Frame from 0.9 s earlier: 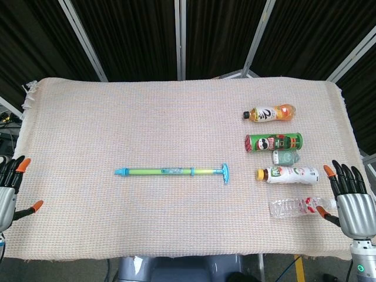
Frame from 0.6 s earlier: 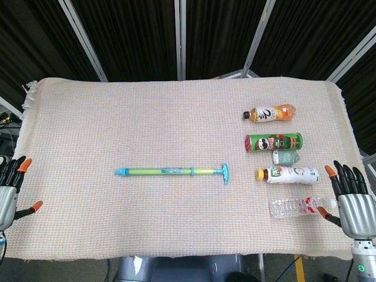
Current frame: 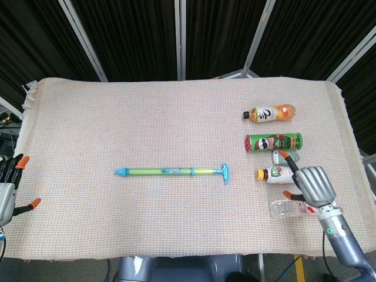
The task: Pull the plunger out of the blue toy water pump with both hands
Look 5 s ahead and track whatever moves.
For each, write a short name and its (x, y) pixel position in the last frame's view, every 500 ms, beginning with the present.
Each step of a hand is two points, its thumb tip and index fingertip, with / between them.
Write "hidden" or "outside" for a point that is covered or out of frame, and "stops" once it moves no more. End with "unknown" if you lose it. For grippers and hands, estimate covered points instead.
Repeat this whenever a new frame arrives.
blue and green toy water pump: (172, 172) (172, 172) (172, 172) (172, 172) (173, 172) (175, 171) (177, 169) (177, 169) (178, 169) (180, 166) (184, 163)
left robot hand: (40, 199)/(29, 156) (37, 197)/(26, 155) (37, 195)/(26, 154) (38, 195)/(27, 154) (48, 188)/(39, 148) (90, 179)/(95, 149) (126, 180)/(135, 155) (137, 177)/(144, 161) (141, 174)/(146, 164) (136, 171)/(140, 162) (123, 168)/(126, 159)
right robot hand: (284, 192)/(280, 150) (230, 184)/(222, 161) (217, 177)/(211, 164) (217, 174)/(213, 166) (218, 175)/(215, 168) (220, 175)/(218, 168) (222, 174)/(220, 168) (223, 173)/(221, 166) (224, 172)/(222, 165) (230, 169)/(229, 162) (243, 166)/(243, 159)

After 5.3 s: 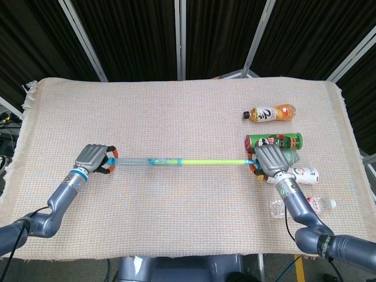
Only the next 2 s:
left robot hand: (114, 166)/(117, 157) (106, 166)/(109, 157) (102, 165)/(105, 156) (99, 170)/(103, 138) (78, 173)/(72, 131)
right robot hand: (250, 166)/(250, 159) (257, 164)/(256, 157) (259, 163)/(258, 156) (262, 169)/(258, 137) (286, 176)/(286, 135)

